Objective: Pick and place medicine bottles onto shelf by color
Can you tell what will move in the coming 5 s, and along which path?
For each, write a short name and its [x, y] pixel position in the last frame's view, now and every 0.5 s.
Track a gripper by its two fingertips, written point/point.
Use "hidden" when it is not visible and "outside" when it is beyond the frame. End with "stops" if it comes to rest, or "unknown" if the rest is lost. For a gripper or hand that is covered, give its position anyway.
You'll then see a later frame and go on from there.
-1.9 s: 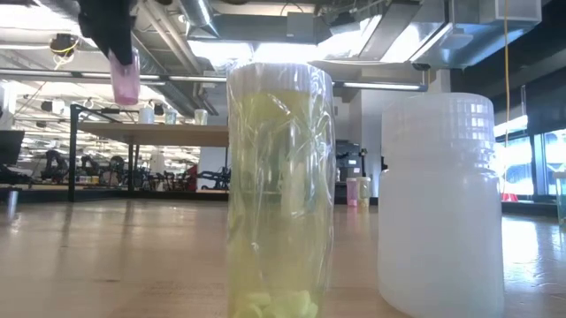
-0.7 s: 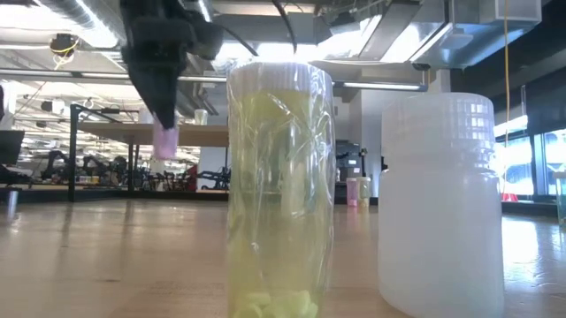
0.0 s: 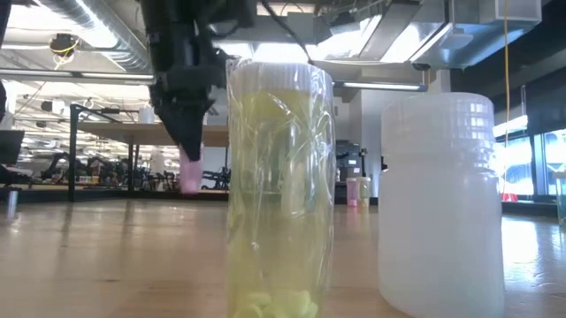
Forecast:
pink pill bottle: [191, 168] [186, 185] stops
robot's left gripper: [189, 163]/[192, 164] [187, 179]/[190, 180] [186, 179]/[191, 181] [199, 160]/[208, 159] [197, 89]/[205, 80] [165, 30]/[167, 8] outside outside outside outside outside
robot's right gripper: outside outside outside outside outside outside outside [216, 30]/[221, 48] [166, 101]/[178, 111] [171, 134]/[183, 139] [173, 151]/[184, 156]

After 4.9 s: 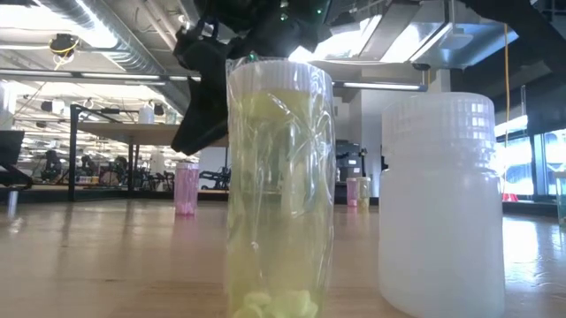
pink pill bottle: [186, 188] [186, 188] [186, 175] [187, 162] [197, 135] [219, 87] hidden hidden hidden hidden hidden
robot's left gripper: outside outside outside outside outside outside outside [150, 2]/outside [164, 21]/[177, 6] stops
robot's right gripper: [173, 148]/[184, 153] [174, 169]/[185, 171] [176, 169]/[184, 170] [177, 167]/[185, 170] [183, 81]/[192, 90] [214, 63]/[223, 70] [245, 90]/[253, 93] [250, 97]/[258, 100] [251, 109]/[258, 111] stops

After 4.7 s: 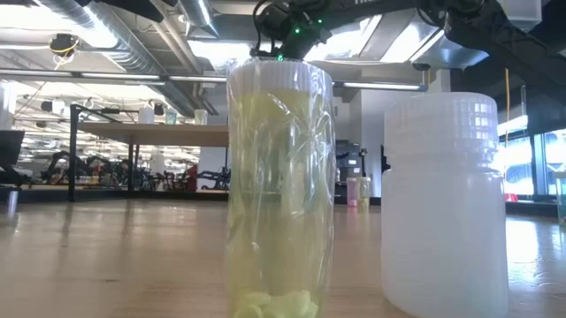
robot's left gripper: [164, 21]/[177, 6] [163, 22]/[175, 7] [163, 22]/[175, 8] [136, 33]/[144, 18] [17, 7]/outside outside outside outside outside outside outside
robot's right gripper: [251, 114]/[259, 116] [248, 112]/[257, 114] [250, 100]/[259, 103] [248, 31]/[254, 36] outside outside outside outside outside outside outside

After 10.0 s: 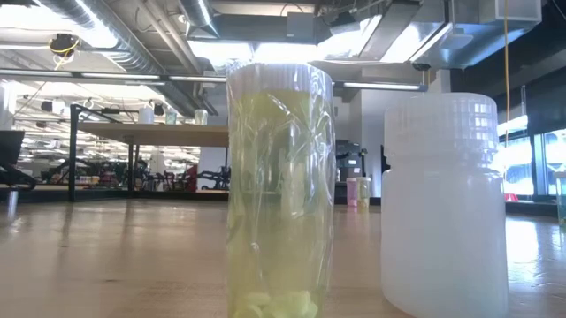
teal pill bottle: hidden hidden [118, 9] [140, 37] [151, 65] [158, 79] [157, 99] [159, 109] [161, 110] stops
robot's left gripper: outside outside outside [139, 31]/[146, 28] [156, 61]/[161, 59] [157, 73]/[162, 72] [159, 92]/[164, 92] [160, 102]/[166, 103] stops

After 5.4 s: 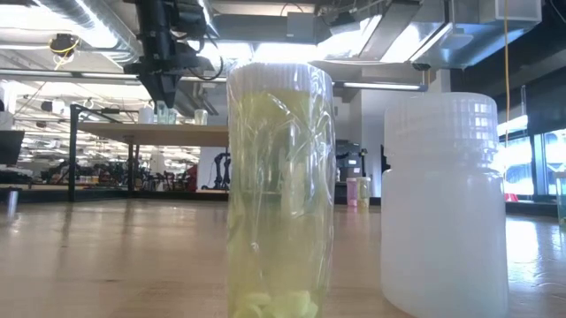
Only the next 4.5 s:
robot's left gripper: [163, 110]/[169, 109] [161, 109]/[167, 110] [161, 109]/[168, 110] [162, 110]/[169, 109] [162, 110]/[169, 109] [162, 110]/[169, 109] [162, 109]/[169, 109] [160, 109]/[171, 109] [160, 106]/[174, 106] [169, 55]/[182, 52]

